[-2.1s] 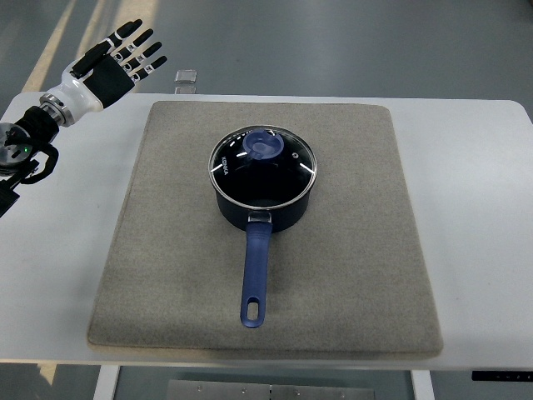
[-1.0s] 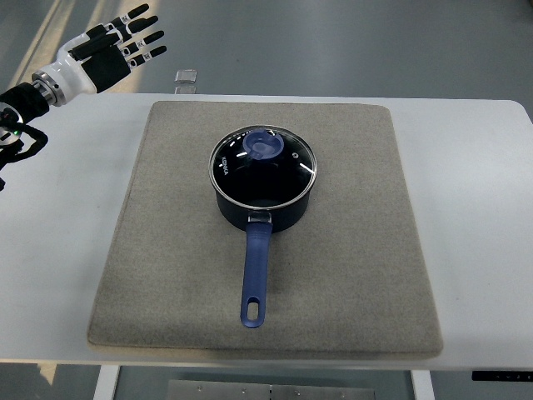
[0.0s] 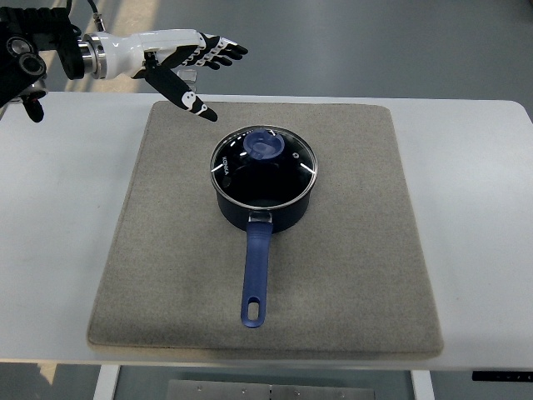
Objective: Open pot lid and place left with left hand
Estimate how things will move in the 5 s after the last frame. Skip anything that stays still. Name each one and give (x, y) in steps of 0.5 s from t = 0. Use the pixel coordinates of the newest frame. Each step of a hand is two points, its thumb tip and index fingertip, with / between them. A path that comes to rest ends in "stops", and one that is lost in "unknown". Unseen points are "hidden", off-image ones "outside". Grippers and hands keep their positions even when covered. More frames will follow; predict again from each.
glass pot lid with blue knob: (263, 167) (263, 167) (263, 167) (263, 167) (263, 167) (263, 167) (263, 167) (263, 167) (262, 166) (258, 159) (229, 144)
black and white robot hand: (216, 119)/(247, 52) (228, 150)/(273, 86) (231, 156)/(286, 100) (236, 163)/(296, 113) (237, 163)/(299, 119) (240, 166)/(297, 130) (244, 169)/(288, 143) (248, 167)/(286, 144) (250, 164)/(284, 144) (247, 156)/(281, 135) (218, 141)/(249, 120)

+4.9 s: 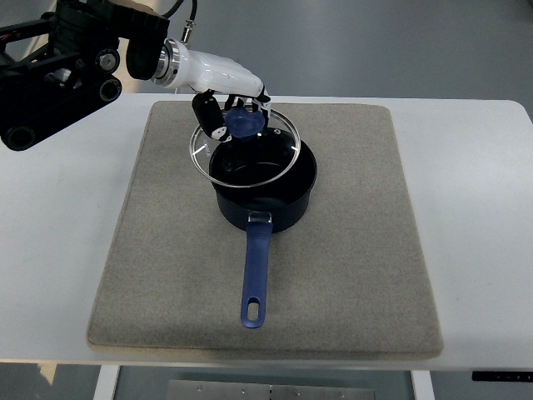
glass pot lid with blue knob: (245, 145) (184, 139) (138, 137) (156, 149) (173, 160) stops
black and white robot hand: (234, 143)/(266, 122) (175, 137)/(201, 117) (130, 135)/(153, 113) (145, 145)/(170, 118) (159, 155)/(188, 123) (181, 108)/(189, 54) (170, 61)/(161, 21) (154, 75)/(154, 50) (148, 47)/(158, 41) (151, 64)/(161, 60) (148, 67)/(160, 62)

